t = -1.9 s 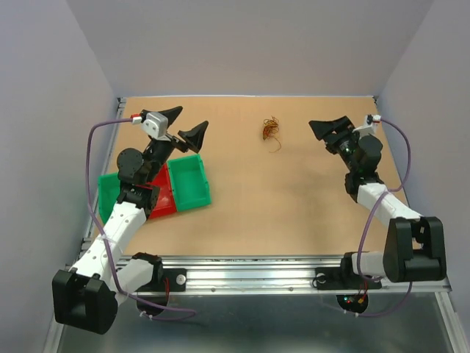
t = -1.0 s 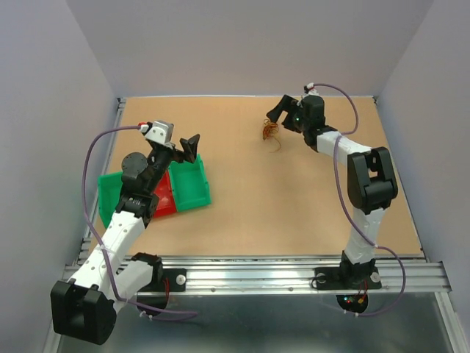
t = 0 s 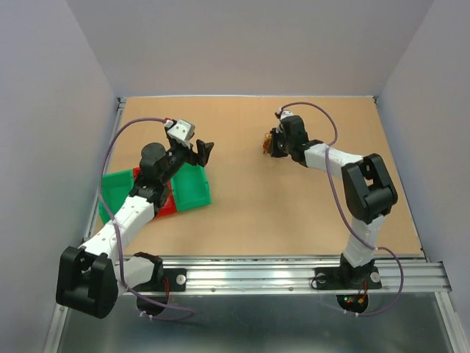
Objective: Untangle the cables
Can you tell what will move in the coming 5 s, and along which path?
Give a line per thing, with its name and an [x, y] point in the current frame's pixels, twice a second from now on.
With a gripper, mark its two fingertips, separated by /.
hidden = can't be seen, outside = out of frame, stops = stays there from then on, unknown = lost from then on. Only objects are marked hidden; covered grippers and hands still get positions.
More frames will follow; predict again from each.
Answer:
tangled bundle of thin wires: [269, 144] [236, 188] [236, 188] [234, 189] [240, 177] [248, 162] [249, 155] [251, 151] [256, 143] [260, 157] [256, 161]
thin red wire: [269, 144] [236, 187] [236, 187] [234, 188] [240, 176] [248, 161] [249, 155] [250, 150] [255, 142] [258, 154] [255, 160]
robot's left gripper: [194, 133]/[213, 143] [227, 122]/[242, 133] [220, 128]/[237, 139] [217, 125]/[234, 135] [224, 132]/[240, 144] [223, 134]/[235, 147] [238, 144]/[247, 157] [240, 149]/[240, 149] [241, 140]/[241, 140] [241, 145]/[241, 145] [247, 154]/[247, 154]
robot's right gripper: [267, 151]/[267, 151] [258, 164]/[272, 158] [253, 179]/[263, 173] [240, 191]/[240, 190] [246, 177]/[246, 177] [258, 166]/[258, 166] [255, 160]/[255, 160] [261, 155]/[261, 155] [289, 149]/[289, 149] [285, 149]/[304, 150] [255, 168]/[270, 159]

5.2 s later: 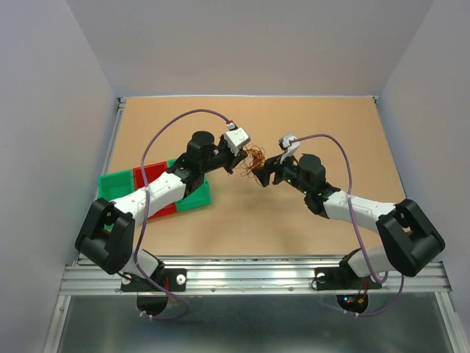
tangled bundle of thin wires: [254, 161] [258, 149] [272, 147] [273, 152] [262, 160] [261, 160] [263, 161] [272, 176] [278, 197] [276, 195] [275, 193]
thin red wire: [253, 160] [256, 148] [260, 145] [259, 150] [257, 160] [256, 160] [259, 160] [271, 167] [274, 184] [271, 184] [270, 183]
robot's left gripper: [248, 154]/[248, 154] [238, 145]/[238, 145] [200, 124]/[200, 124] [222, 136]/[222, 136] [240, 148]/[240, 148] [242, 150]/[242, 150] [238, 143]/[238, 143] [213, 133]/[222, 136] [233, 140]/[244, 157] [246, 150]/[255, 170] [263, 152]/[270, 169]
robot's right gripper: [251, 170]/[264, 161] [273, 149]/[273, 149] [331, 151]/[331, 151] [319, 148]/[335, 156] [269, 168]/[281, 161] [253, 171]/[259, 164] [260, 157]/[260, 157] [288, 156]/[288, 156] [284, 163]/[284, 163] [277, 167]/[277, 167] [273, 168]/[273, 168]

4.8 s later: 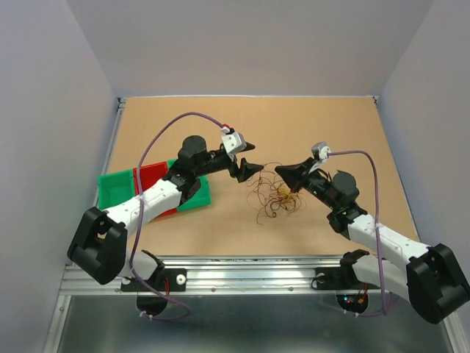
tangled bundle of thin wires: [275, 193] [275, 193] [267, 192] [274, 188] [265, 175] [257, 182] [255, 185] [251, 185] [242, 181] [265, 187] [269, 194]
thin red wire: [270, 184] [270, 183] [265, 175] [277, 159] [263, 154] [256, 159] [254, 162] [252, 162] [247, 157] [277, 162] [293, 173]
robot's left gripper: [255, 147]/[264, 166] [267, 155]/[271, 162] [257, 147]/[258, 148] [249, 144]/[250, 145] [228, 128]/[245, 143] [222, 126]/[240, 144] [238, 131]/[254, 149] [235, 120]/[255, 132] [231, 122]/[242, 127] [220, 120]/[229, 123] [211, 124]/[220, 126]
robot's right gripper: [274, 168]/[274, 168] [273, 168]/[273, 168] [270, 163]/[270, 163] [286, 133]/[286, 133] [274, 133]/[274, 133] [266, 138]/[266, 138] [265, 139]/[265, 139] [260, 141]/[260, 141] [254, 143]/[254, 143] [294, 153]/[294, 153] [334, 173]/[334, 173]

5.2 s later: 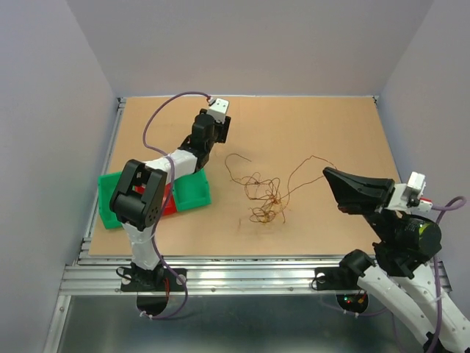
tangled bundle of thin wires: [264, 197] [292, 205] [276, 198] [264, 193] [265, 188] [270, 169] [272, 175] [272, 181] [268, 180] stops
thin red wire: [295, 179] [287, 174] [276, 164] [266, 156] [263, 147] [270, 107] [288, 69] [306, 52] [294, 75] [256, 106] [220, 132]
robot's left gripper: [212, 123]/[225, 127] [228, 117]/[244, 132] [247, 142]/[256, 160] [261, 152]/[267, 174] [265, 158]/[270, 171] [270, 163]/[274, 174] [272, 172]/[275, 178] [270, 169]/[275, 179] [248, 134]/[262, 154] [176, 117]/[198, 132] [190, 127]/[207, 148]
robot's right gripper: [324, 166]/[324, 166] [282, 144]/[282, 144] [277, 130]/[277, 130] [269, 125]/[269, 125] [266, 123]/[266, 123] [276, 66]/[276, 66] [311, 12]/[311, 12] outside [311, 25]/[311, 25] [254, 65]/[254, 65] [207, 106]/[207, 106]

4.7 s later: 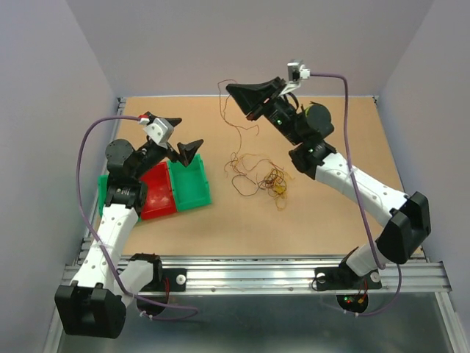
thin red wire: [234, 120] [211, 140] [206, 144] [206, 143] [208, 143] [212, 147] [210, 152] [202, 156] [194, 147] [185, 132] [173, 154]
robot's left gripper: [182, 120]/[202, 139] [189, 127]/[206, 146] [188, 124]/[205, 143] [197, 133]/[206, 144] [208, 146]/[208, 146] [209, 152]/[209, 152] [199, 145]/[199, 145] [189, 143]/[189, 143] [182, 137]/[182, 137] [176, 126]/[176, 126] [167, 145]/[167, 145]
robot's right gripper: [226, 87]/[226, 87] [201, 112]/[201, 112] [197, 115]/[197, 115] [194, 118]/[194, 118] [201, 110]/[201, 110] [223, 104]/[223, 104] [215, 142]/[215, 142] [203, 162]/[203, 162] [202, 170]/[203, 167] [213, 176]/[220, 166] [215, 168]/[224, 159]

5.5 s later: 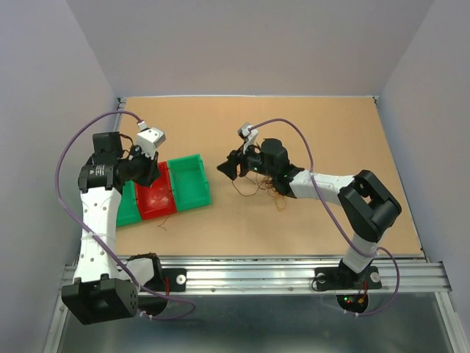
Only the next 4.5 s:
thin red wire: [158, 198] [157, 200] [157, 200] [163, 199] [167, 191] [166, 183] [166, 184] [170, 172] [170, 155] [172, 139]
green and red three-bin tray: [154, 190] [154, 190] [156, 189] [163, 185] [168, 173] [169, 161] stops
robot's left gripper: [161, 174]/[161, 174] [154, 177]/[154, 177] [152, 177]/[152, 177] [158, 174]/[158, 174] [161, 164]/[161, 164] [160, 161]/[160, 161] [159, 163]/[159, 163] [172, 148]/[172, 148] [169, 135]/[169, 135] [171, 125]/[171, 125]
robot's right gripper: [216, 168]/[225, 160] [203, 173]/[213, 165] [198, 173]/[203, 169] [207, 165]/[208, 164] [215, 155]/[217, 155] [217, 149]/[219, 149] [216, 148]/[219, 148] [215, 152]/[223, 151] stops

